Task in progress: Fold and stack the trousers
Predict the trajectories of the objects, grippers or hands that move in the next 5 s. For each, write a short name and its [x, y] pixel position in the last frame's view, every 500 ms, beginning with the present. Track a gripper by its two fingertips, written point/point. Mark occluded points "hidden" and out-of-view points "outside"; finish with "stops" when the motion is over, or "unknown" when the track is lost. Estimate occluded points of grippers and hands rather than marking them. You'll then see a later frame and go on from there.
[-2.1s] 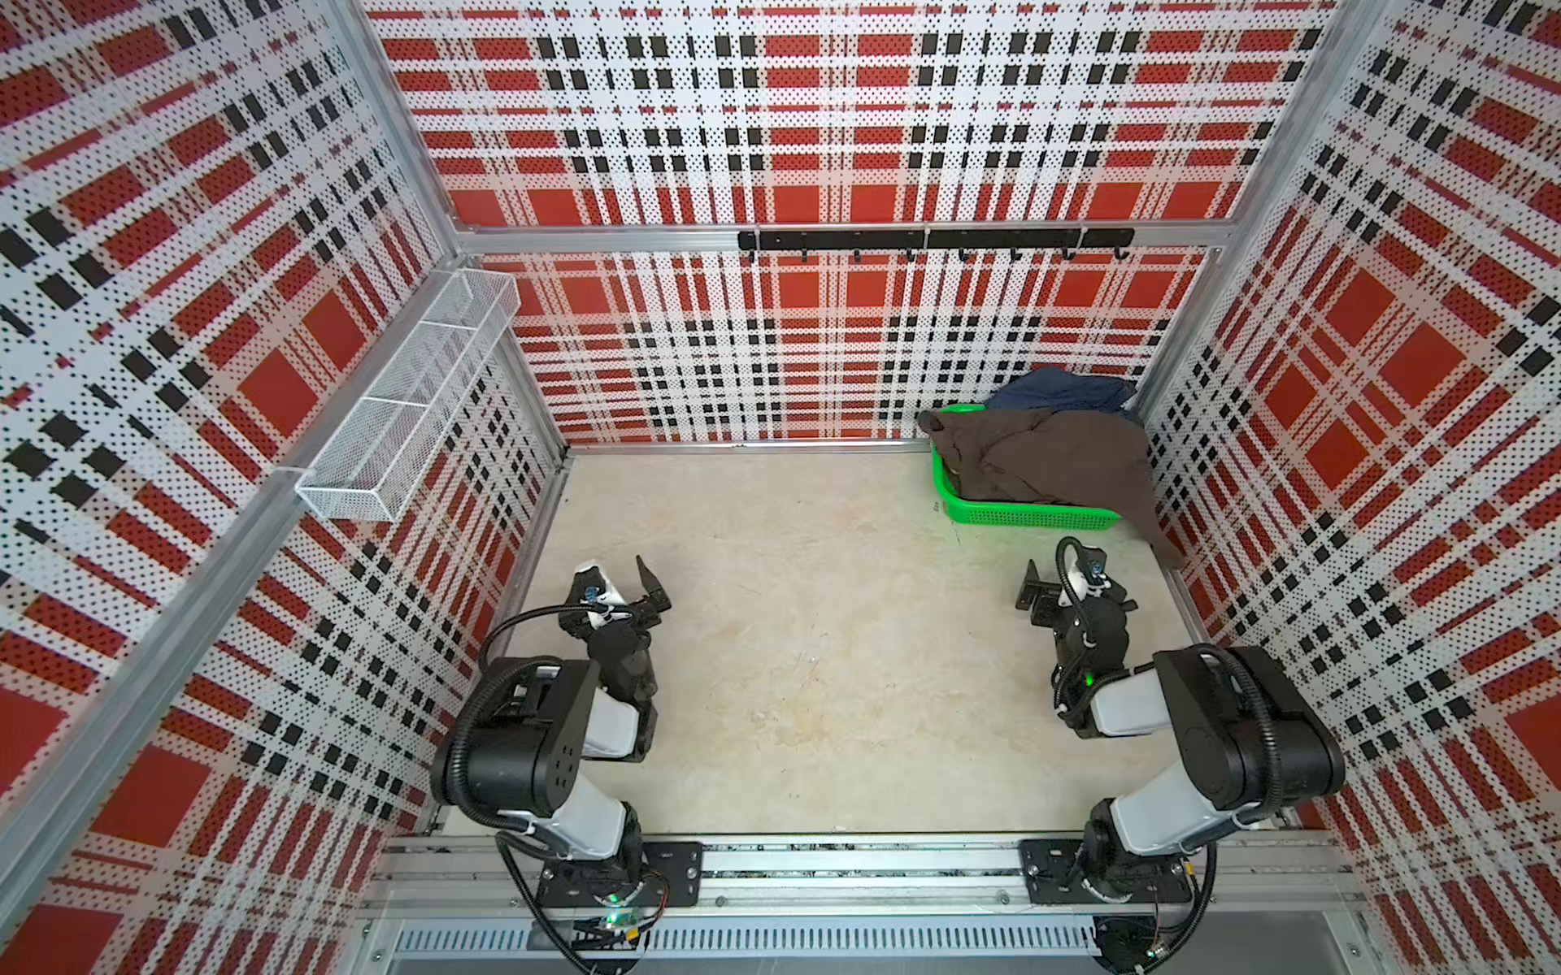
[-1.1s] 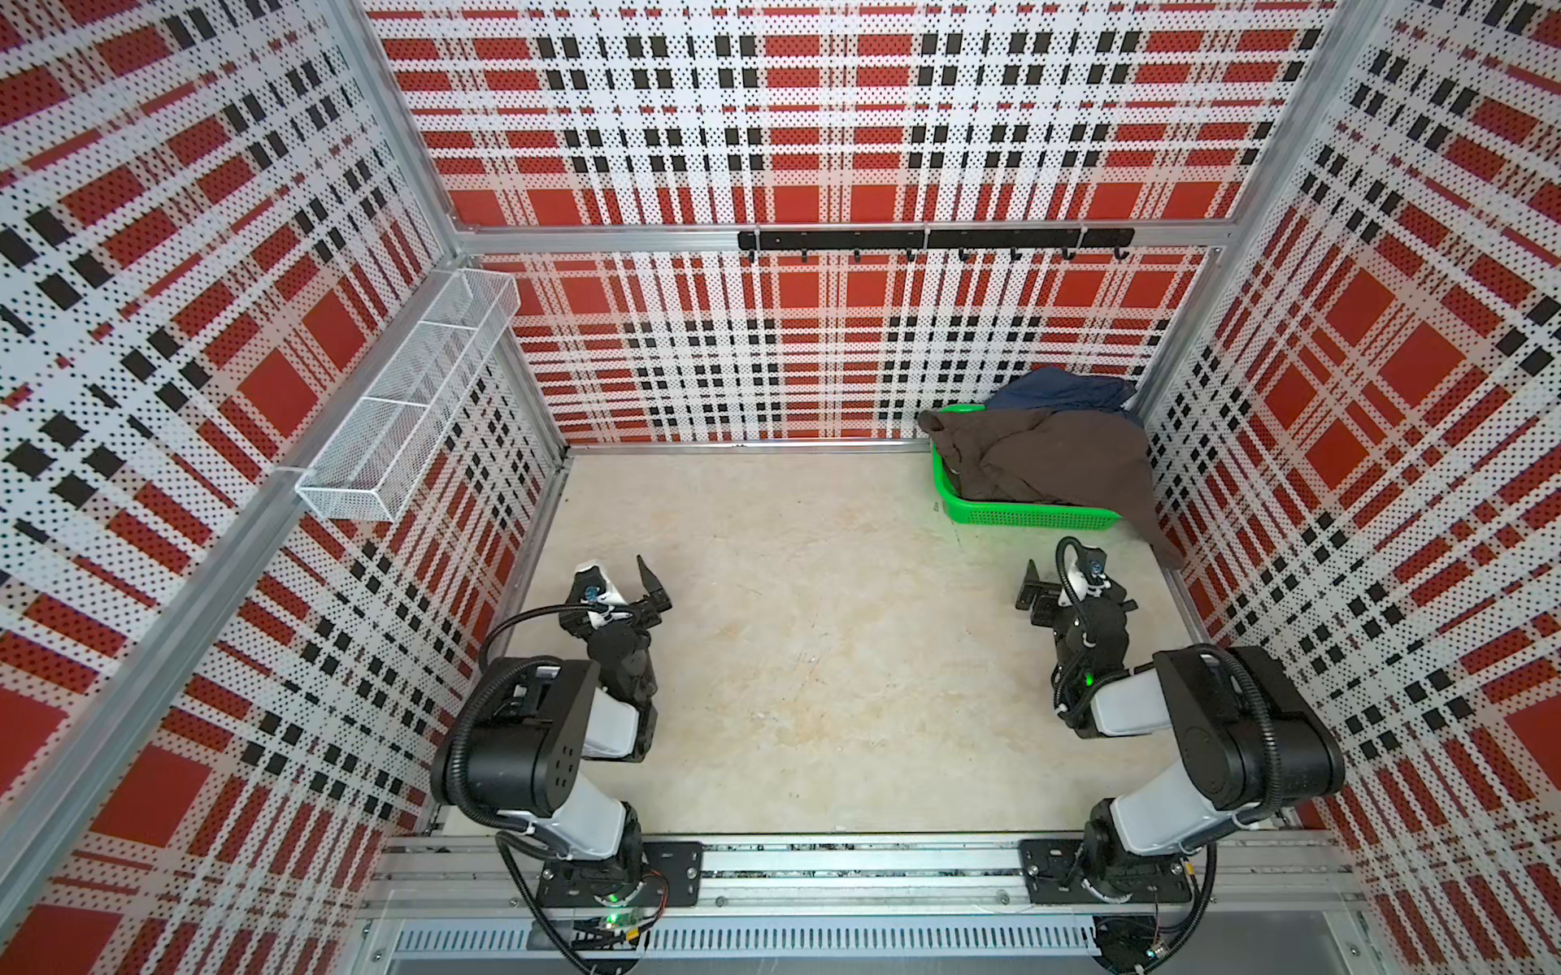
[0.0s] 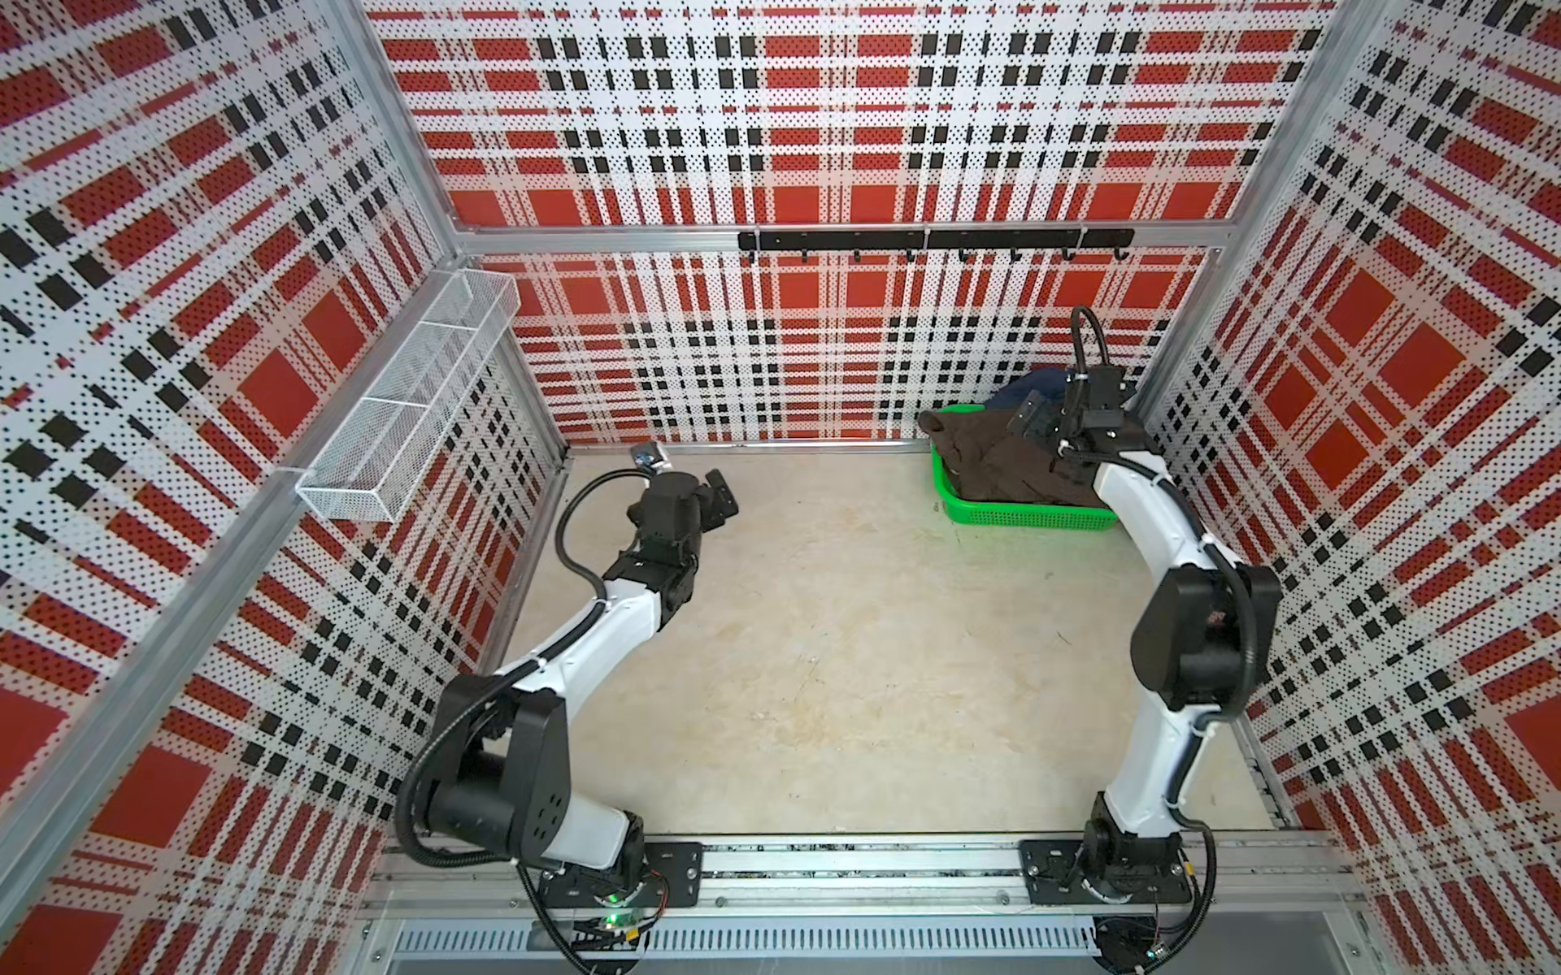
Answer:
brown trousers: [1049, 461] [1049, 461] [1049, 461] [1049, 461] [1037, 448] [1027, 402] [993, 374] [883, 444] [871, 591] [890, 624] [888, 624]
robot's left gripper: [662, 495]/[717, 473] [750, 486]/[803, 475] [767, 497]/[819, 488] [766, 497]/[819, 487] [755, 497]/[809, 486] [739, 492]/[795, 479] [719, 506]/[776, 490] [692, 521]/[747, 500] [680, 531]/[734, 508] stops
robot's right gripper: [1025, 411]/[1072, 442] [1014, 419]/[1052, 453] [1003, 434]/[1034, 468] [1015, 447]/[1017, 450] [1023, 354]/[1024, 357] [1054, 207]/[1056, 209] [998, 190]/[999, 192] [880, 191]/[880, 189] [839, 384]/[841, 384] [921, 504]/[972, 521] [1006, 537]/[1050, 566]

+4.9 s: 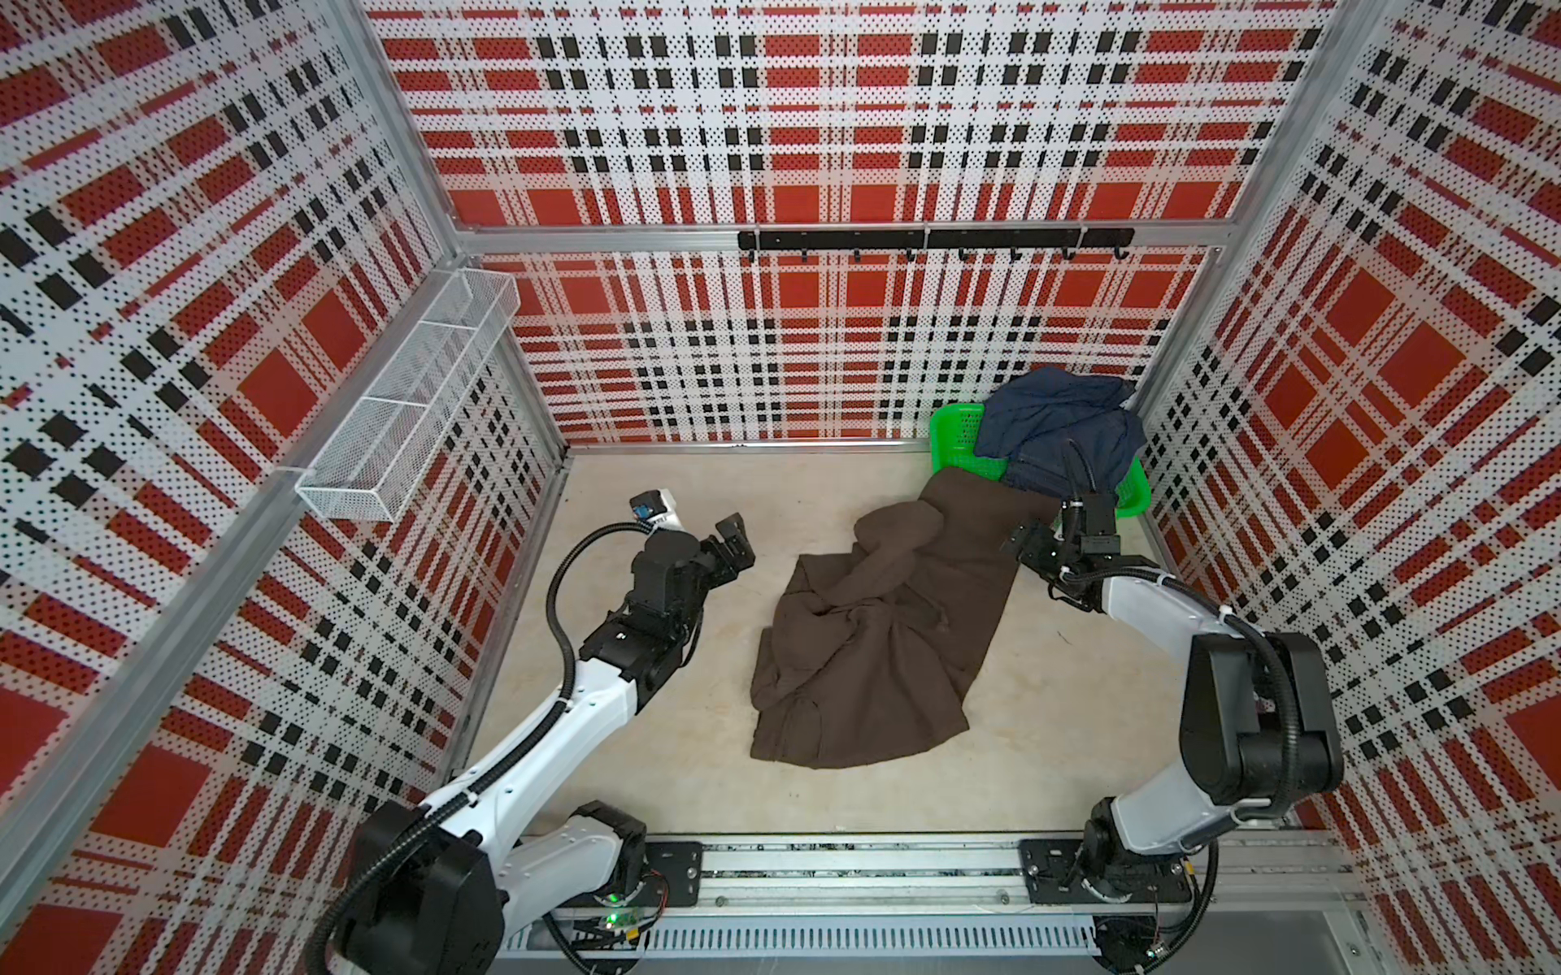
brown trousers: [888, 624] [888, 624] [888, 624] [889, 622] [890, 622] [888, 622] [871, 626] [861, 649] stops
robot's left gripper: [684, 541]/[738, 518] [684, 542]/[738, 519] [684, 542]/[738, 519] [683, 541]/[736, 518] [681, 541]/[736, 518] [679, 540]/[734, 517] [668, 537]/[723, 512] [646, 540]/[703, 514] [697, 589]/[754, 574] [791, 589]/[847, 593] [857, 575]/[911, 587]
robot's right gripper: [1005, 536]/[1050, 565] [997, 524]/[1034, 543] [1001, 515]/[1003, 516] [1027, 509]/[1065, 530] [1019, 505]/[1037, 515] [1015, 493]/[1015, 493] [840, 502]/[841, 501] [826, 602]/[854, 590] [893, 609]/[949, 606] [916, 680]/[964, 705] [909, 702]/[949, 731]

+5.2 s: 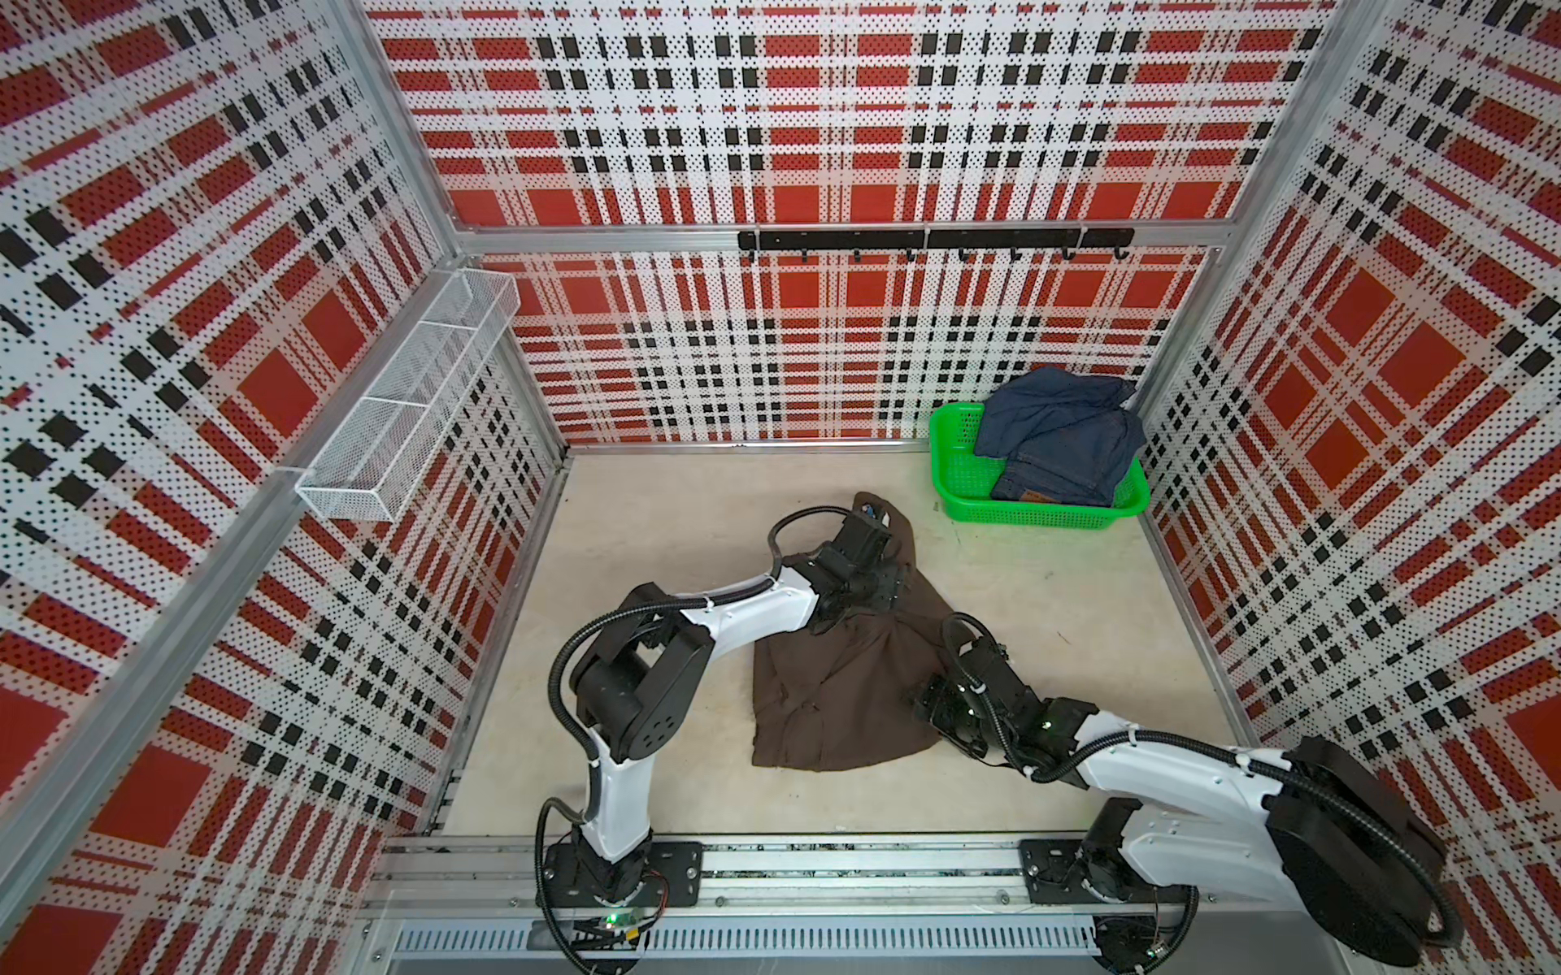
brown trousers: [861, 651] [794, 616] [750, 596] [754, 602] [754, 602] [753, 602] [750, 603] [746, 604] [746, 604] [778, 597] [817, 587]
robot's left gripper: [864, 574]/[904, 582] [732, 537]/[736, 536] [607, 552]/[610, 549] [589, 571]/[633, 540] [587, 574]/[632, 543] [587, 574]/[632, 543] [588, 574]/[633, 543] [585, 570]/[631, 539] [585, 571]/[631, 540] [589, 572]/[635, 542] [663, 625]/[704, 601]
robot's right gripper: [903, 700]/[936, 723] [890, 620]/[891, 620] [838, 520]/[881, 517] [826, 669]/[873, 670] [808, 671]/[847, 671] [806, 675]/[852, 668] [795, 693]/[828, 681] [786, 702]/[808, 691] [799, 689]/[805, 687] [897, 581]/[898, 580] [993, 553]/[995, 552]

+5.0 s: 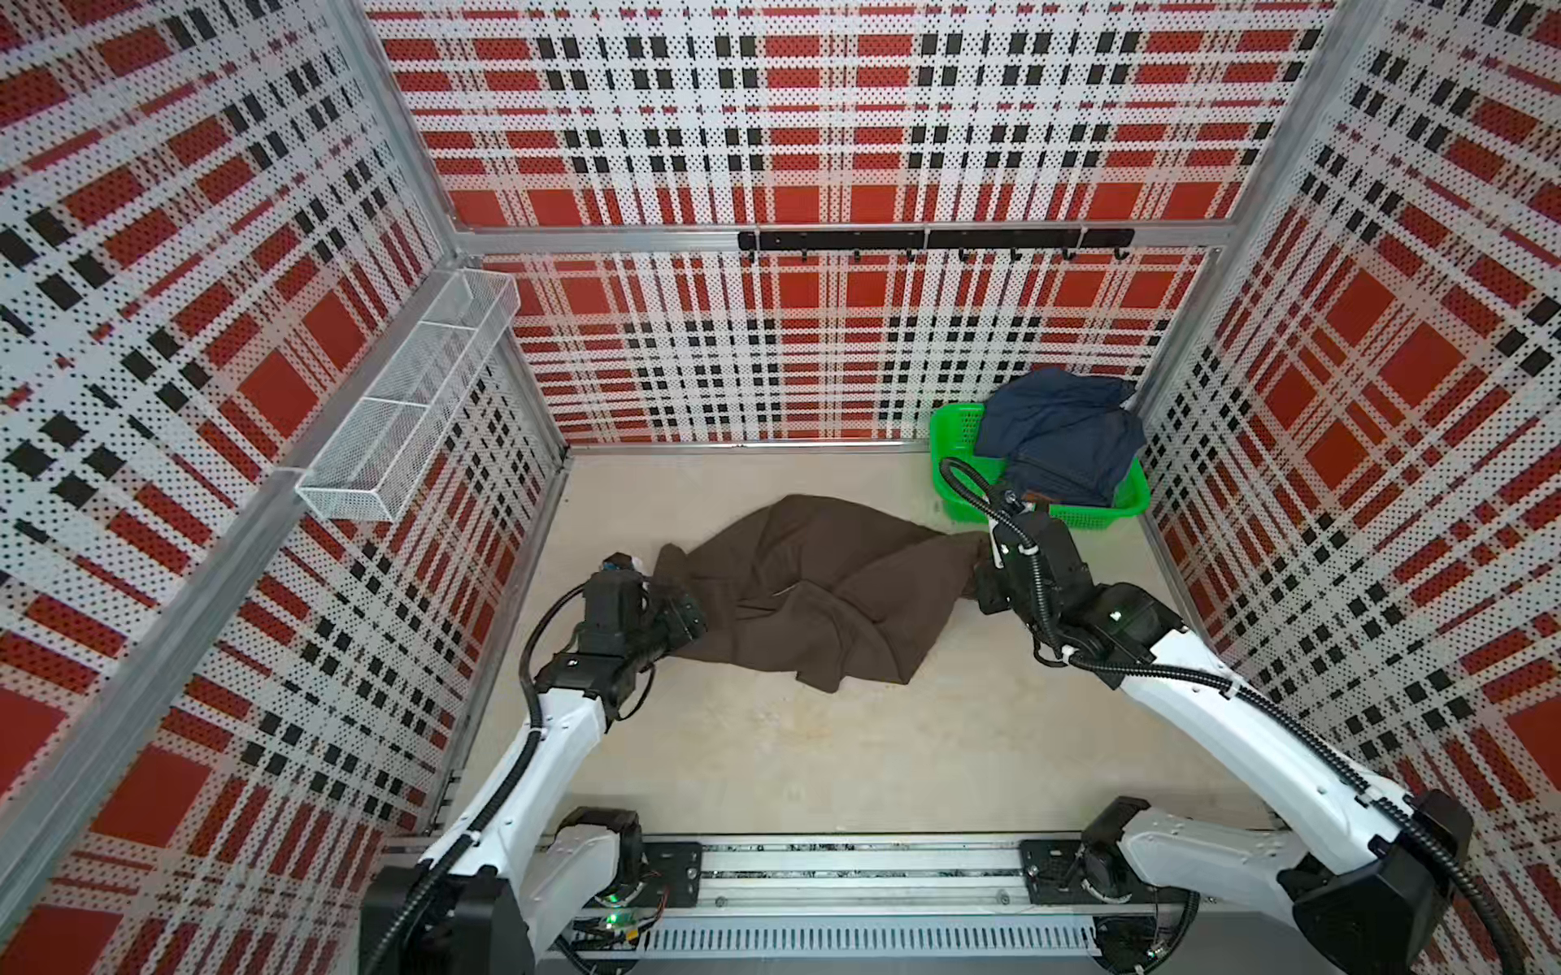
brown trousers: [817, 587] [851, 597] [851, 593] [832, 592] [821, 617] [817, 619] [804, 597] [808, 583] [811, 586] [807, 612] [808, 625]
robot's left gripper: [663, 625]/[704, 601] [687, 655]/[729, 628] [687, 609]/[689, 607] [555, 464]/[556, 462] [590, 510]/[622, 474] [714, 617]/[756, 591] [730, 598]/[731, 597] [521, 513]/[522, 511] [520, 543]/[521, 541] [493, 606]/[507, 573] [511, 629]/[526, 582]
robot's right gripper: [993, 553]/[995, 552] [1063, 549]/[1065, 549] [1083, 556]/[1085, 556] [1126, 554]/[1127, 555] [1121, 551]/[1123, 552] [1117, 550]/[1119, 551] [1119, 552]/[1121, 553] [1141, 556]/[1143, 556] [1140, 559]/[1142, 560] [1155, 585]/[1157, 586] [1147, 649]/[1148, 650]

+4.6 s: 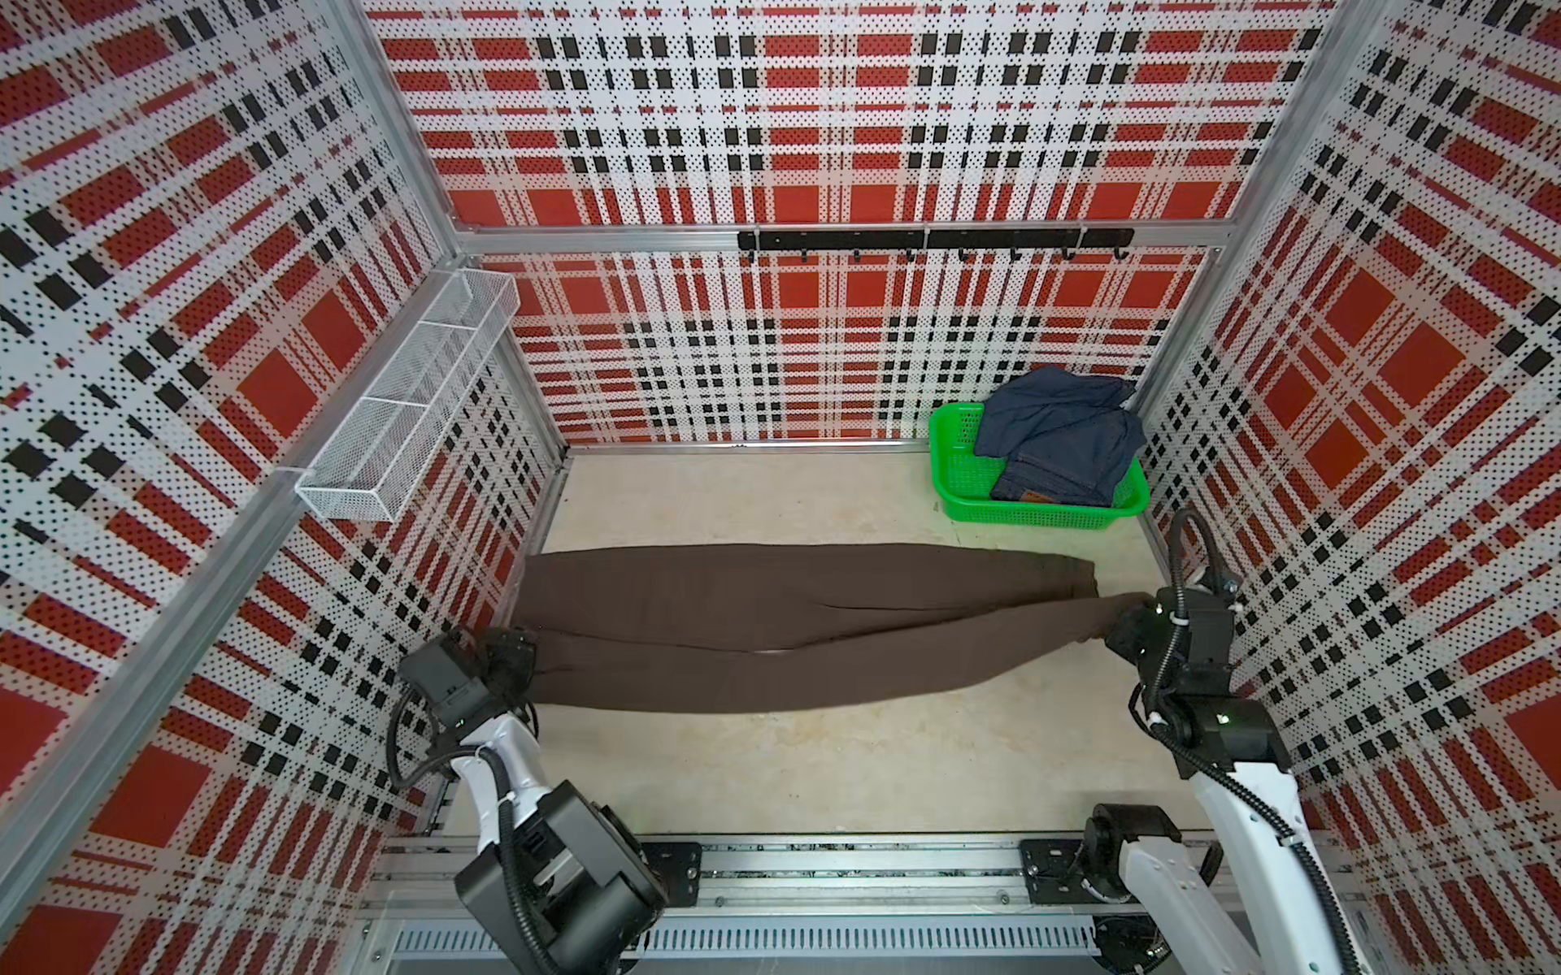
brown trousers: [807, 622] [809, 626] [810, 629] [810, 629] [810, 629] [798, 615] [803, 622] [813, 635] [822, 646] stops
robot's left gripper: [514, 669]/[524, 623] [523, 625]/[542, 576] [519, 662]/[536, 611] [514, 707]/[522, 663] [526, 699]/[528, 689] [448, 633]/[448, 630] [455, 654]/[455, 651] [484, 708]/[484, 705] [482, 711]/[482, 708] [480, 717]/[479, 711] [505, 638]/[515, 591]
robot's right gripper: [1149, 616]/[1151, 617] [1147, 649]/[1149, 651] [1139, 640]/[1140, 641] [1134, 634]/[1135, 635] [1132, 632]/[1133, 633] [1153, 616]/[1154, 617] [1159, 624]/[1161, 625] [1166, 660]/[1167, 661] [1168, 660]/[1188, 685] [1154, 649]/[1176, 682] [1113, 603]/[1127, 627]

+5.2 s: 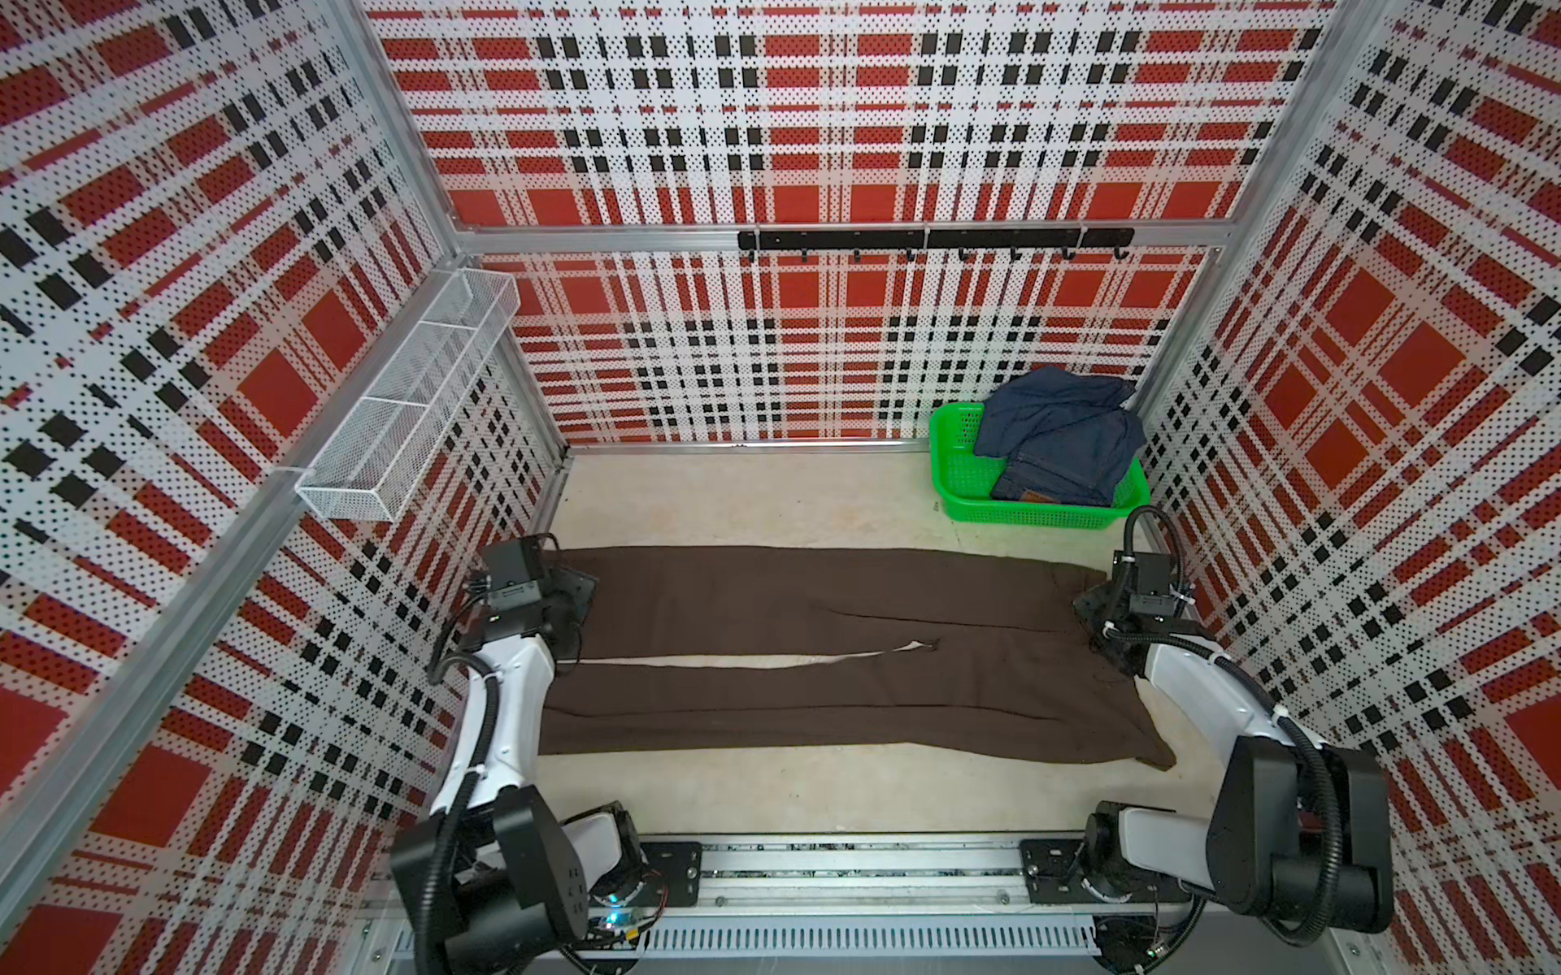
brown trousers: [829, 651] [829, 650] [829, 649] [836, 639] [850, 624] stops
robot's left gripper: [566, 621]/[581, 582] [605, 610]/[620, 588] [586, 604]/[598, 590] [601, 563]/[612, 552] [621, 524]/[632, 514] [608, 511]/[636, 486] [500, 644]/[531, 594] [499, 727]/[518, 669] [525, 737]/[530, 721] [483, 593]/[483, 590] [500, 716]/[500, 714]
robot's right gripper: [1091, 607]/[1099, 621] [1067, 601]/[1070, 606] [1071, 585]/[1075, 592] [1083, 572]/[1088, 582] [1100, 552]/[1104, 562] [1123, 520]/[1139, 550] [1107, 576]/[1129, 613] [1104, 598]/[1128, 637] [1104, 611]/[1128, 648] [1107, 612]/[1131, 649] [1106, 635]/[1133, 674]

